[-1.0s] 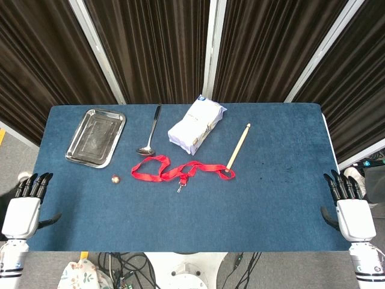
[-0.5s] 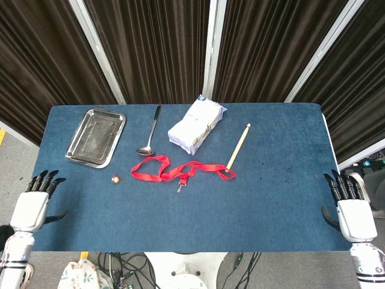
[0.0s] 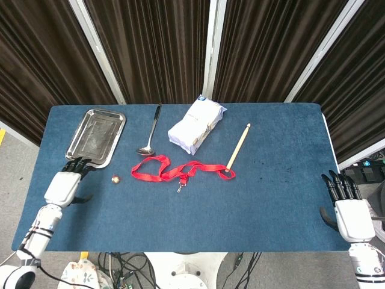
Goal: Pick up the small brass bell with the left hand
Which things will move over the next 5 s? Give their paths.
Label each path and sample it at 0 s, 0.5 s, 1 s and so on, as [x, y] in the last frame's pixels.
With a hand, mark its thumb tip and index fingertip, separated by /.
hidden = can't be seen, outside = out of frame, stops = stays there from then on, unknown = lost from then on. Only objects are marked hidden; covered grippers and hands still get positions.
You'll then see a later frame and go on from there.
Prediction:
small brass bell: [115, 179] [115, 179] [115, 179] [115, 179] [115, 179] [115, 179] [116, 179] [116, 179] [117, 179] [117, 178] [99, 169]
left robot hand: [92, 196]/[96, 169] [105, 188]/[109, 167] [110, 185]/[112, 171] [113, 183]/[115, 174] [115, 183]/[117, 175] [114, 181]/[116, 176] [114, 181]/[115, 177] [115, 181]/[115, 177] [115, 181]/[115, 177] [115, 180]/[115, 177] [96, 170]/[96, 167]

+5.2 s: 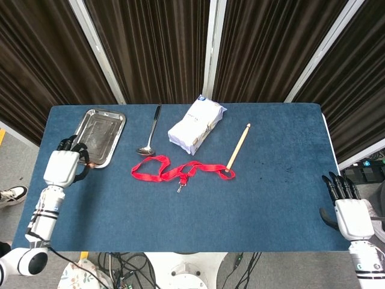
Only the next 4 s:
small brass bell: [91, 165] [106, 182] [90, 171] [99, 175] [97, 177] [93, 173] [107, 190] [113, 191] [116, 192]
left robot hand: [88, 166]/[88, 163] [103, 183]/[103, 179] [88, 172]/[87, 170] [95, 177]/[93, 173] [93, 177]/[93, 174] [91, 174]/[90, 171] [105, 191]/[105, 187] [111, 193]/[111, 189] [114, 194]/[113, 189]

